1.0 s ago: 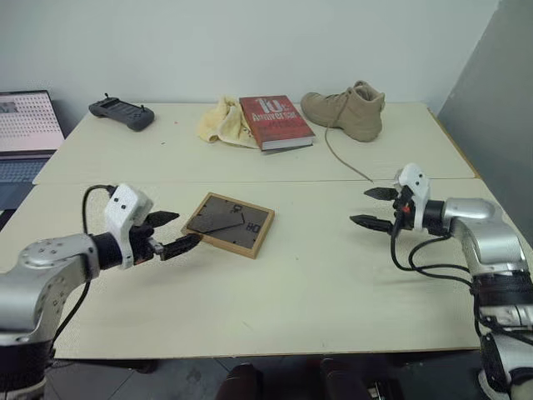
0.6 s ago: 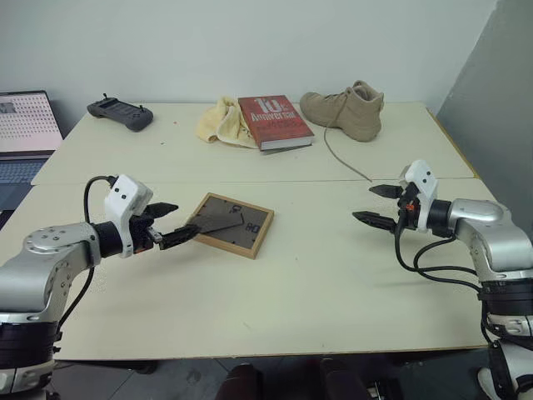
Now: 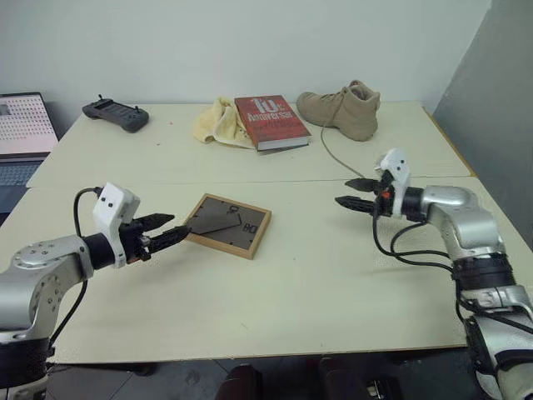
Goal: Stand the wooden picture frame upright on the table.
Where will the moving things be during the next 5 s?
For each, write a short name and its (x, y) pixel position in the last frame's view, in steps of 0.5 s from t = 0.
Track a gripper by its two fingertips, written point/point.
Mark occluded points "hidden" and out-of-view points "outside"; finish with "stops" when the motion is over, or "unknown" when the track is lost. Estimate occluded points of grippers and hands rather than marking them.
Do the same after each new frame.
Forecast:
wooden picture frame: (228, 224) (228, 224) (222, 221) (238, 223) (252, 226) (272, 238) (273, 249) (274, 261) (271, 261) (268, 260) (262, 260)
left gripper: (192, 228)/(176, 217) (196, 248)/(194, 247) (204, 242)/(202, 240) (213, 237)/(211, 234) (225, 233)/(223, 231) (240, 238)/(238, 237) (235, 237)/(233, 235) (230, 235)/(228, 233) (238, 257)/(234, 257) (253, 269)/(246, 273) (268, 277)/(260, 283)
right gripper: (335, 199)/(344, 183) (271, 200)/(272, 198) (257, 215)/(258, 212) (266, 220)/(268, 217) (276, 214)/(277, 212) (290, 217)/(291, 214) (309, 228)/(310, 226) (327, 240)/(329, 238) (315, 245)/(317, 242) (301, 253)/(302, 251) (294, 256)/(296, 254)

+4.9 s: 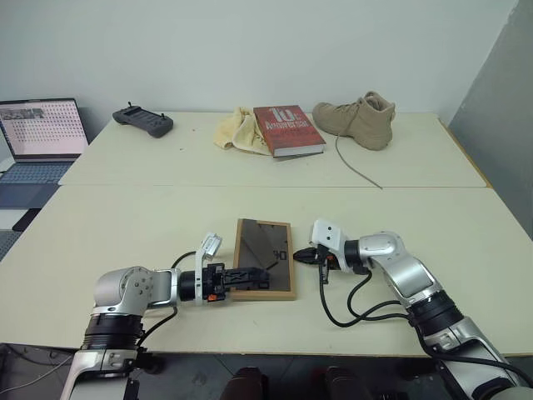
wooden picture frame: (263, 259) (258, 251) (256, 202) (263, 197) (271, 192) (273, 205) (273, 214) (274, 222) (276, 188) (266, 184) (268, 197)
left gripper: (270, 275)/(261, 282) (261, 272)/(257, 278) (263, 229)/(259, 237) (269, 225)/(264, 232) (276, 222)/(270, 228) (275, 232)/(270, 238) (275, 238)/(269, 243) (274, 244)/(268, 248) (259, 247)/(240, 238) (250, 260)/(222, 239) (250, 260)/(221, 238)
right gripper: (292, 257)/(294, 254) (302, 240)/(304, 237) (305, 188)/(310, 177) (292, 201)/(299, 177) (278, 214)/(288, 177) (288, 210)/(290, 183) (289, 205)/(288, 188) (291, 201)/(286, 194) (286, 194)/(290, 185) (271, 210)/(282, 200) (279, 226)/(291, 214)

